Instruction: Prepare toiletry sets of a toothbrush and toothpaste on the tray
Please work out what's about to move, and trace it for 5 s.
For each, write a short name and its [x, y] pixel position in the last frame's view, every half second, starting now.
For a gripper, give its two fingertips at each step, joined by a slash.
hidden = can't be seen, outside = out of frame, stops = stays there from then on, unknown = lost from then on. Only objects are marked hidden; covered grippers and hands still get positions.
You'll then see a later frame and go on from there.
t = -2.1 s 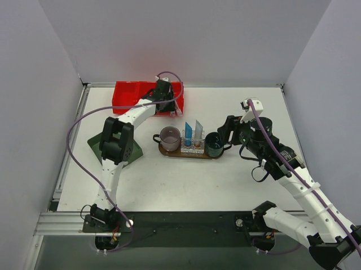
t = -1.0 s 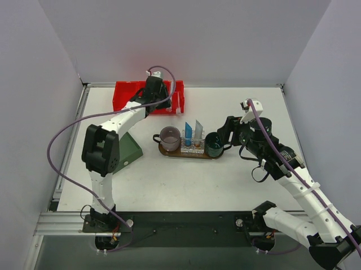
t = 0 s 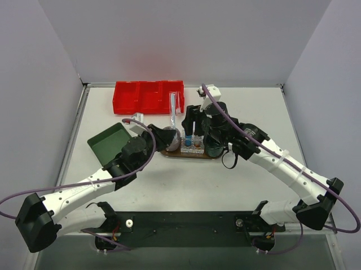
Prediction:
blue toothbrush in clear wrapper: [173, 114] [176, 117] [179, 117] [180, 118] [181, 120] [179, 127] [177, 132] [173, 133] [169, 133] [167, 131] [167, 131]
robot's left gripper: [171, 131]/[175, 130] [172, 135]/[176, 134] [175, 135]/[179, 134] [180, 137]/[184, 136] [168, 131]/[178, 129] [160, 116]/[168, 112] [167, 116]/[170, 115] [166, 116]/[166, 116] [160, 118]/[160, 118] [157, 118]/[157, 117] [156, 118]/[156, 118]
robot's right gripper: [183, 123]/[194, 121] [175, 127]/[185, 125] [178, 123]/[181, 123] [180, 124]/[180, 124] [181, 123]/[181, 123] [177, 129]/[177, 129] [177, 135]/[177, 135] [177, 138]/[184, 134] [178, 150]/[187, 143] [175, 149]/[181, 145] [175, 149]/[177, 148]

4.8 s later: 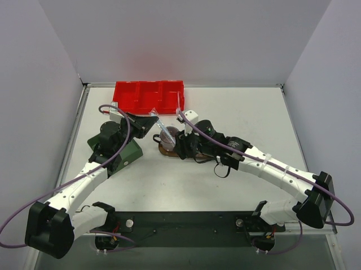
blue toothbrush in clear wrapper: [166, 130] [176, 134] [198, 141] [209, 154] [211, 157] [210, 157] [209, 156] [208, 155] [206, 153] [205, 152] [203, 151]
robot's left gripper: [156, 118]/[156, 117] [157, 121]/[160, 116] [139, 118]/[154, 118] [130, 122]/[147, 125] [129, 122]/[147, 126] stops
robot's right gripper: [174, 150]/[179, 146] [177, 150]/[178, 149] [205, 155]/[206, 154] [220, 172]/[221, 171] [218, 170]/[220, 169] [218, 169]/[219, 168] [217, 167]/[219, 167] [215, 166]/[217, 166] [213, 165]/[214, 164] [212, 164]/[213, 163] [210, 162]/[211, 162]

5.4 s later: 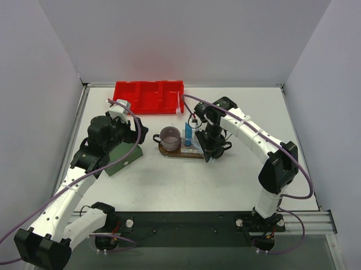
robot's left gripper: [130, 124]/[147, 129] [129, 124]/[147, 129] [129, 124]/[147, 128] [129, 124]/[147, 128] [128, 125]/[146, 129] [142, 110]/[154, 113] [170, 109]/[180, 111] [175, 110]/[185, 111] [172, 115]/[183, 115] [173, 114]/[182, 115] [176, 113]/[181, 113]
robot's right gripper: [207, 161]/[209, 161] [205, 160]/[207, 159] [204, 160]/[207, 159] [200, 159]/[210, 157] [199, 153]/[214, 149] [210, 134]/[222, 133] [224, 138]/[237, 136] [227, 144]/[241, 143] stops

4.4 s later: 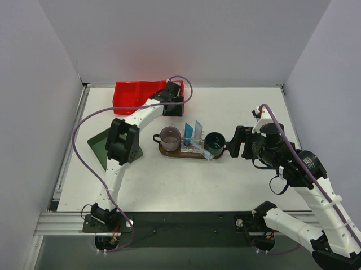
pink toothbrush in clear wrapper: hidden hidden hidden hidden [155, 98] [156, 121] [165, 142] [172, 158] [179, 165] [183, 164] [184, 163]
robot's left gripper: [172, 115]/[181, 115] [176, 113]/[182, 113] [176, 115]/[181, 115] [171, 111]/[176, 111] [151, 117]/[156, 117] [147, 143]/[152, 143] [153, 163]/[156, 164] [157, 172]/[159, 173] [158, 173]/[160, 174] [155, 164]/[162, 167] [153, 158]/[162, 160]
robot's right gripper: [228, 145]/[242, 144] [228, 146]/[242, 145] [228, 146]/[242, 146] [228, 146]/[242, 145] [214, 139]/[228, 135] [185, 141]/[195, 129] [170, 160]/[173, 144] [168, 172]/[168, 157] [167, 170]/[167, 169] [170, 168]/[170, 168] [170, 162]/[170, 162]

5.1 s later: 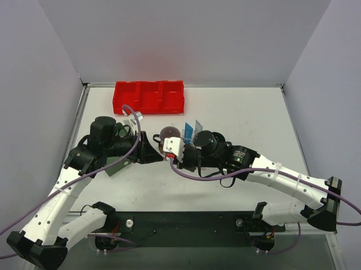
pink toothbrush in clear wrapper: [184, 163] [184, 162] [183, 160] [180, 154] [171, 148] [172, 146] [175, 145] [176, 144] stops
robot's left gripper: [156, 156]/[163, 158] [164, 156]/[169, 156] [166, 157]/[169, 157] [153, 148]/[157, 147] [147, 148]/[152, 147] [155, 148]/[160, 146] [157, 145]/[163, 144] [160, 144]/[165, 143] [162, 143]/[167, 142] [163, 144]/[168, 144] [164, 145]/[169, 144]
robot's right gripper: [171, 162]/[171, 162] [171, 161]/[171, 160] [173, 161]/[173, 159] [183, 156]/[189, 144] [215, 130]/[227, 127] [218, 132]/[229, 129] stops

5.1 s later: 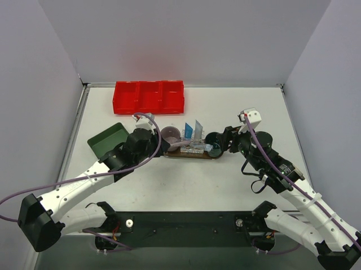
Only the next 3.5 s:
robot's left gripper: [164, 145]/[169, 144] [166, 146]/[171, 145] [168, 147]/[174, 146] [167, 146]/[174, 146] [160, 145]/[177, 144] [145, 132]/[163, 131] [118, 123]/[139, 123] [104, 125]/[126, 123]
robot's right gripper: [218, 134]/[230, 131] [218, 134]/[230, 131] [218, 134]/[230, 131] [218, 135]/[230, 131] [217, 135]/[229, 131] [217, 135]/[229, 132] [224, 137]/[236, 133] [227, 138]/[240, 135]

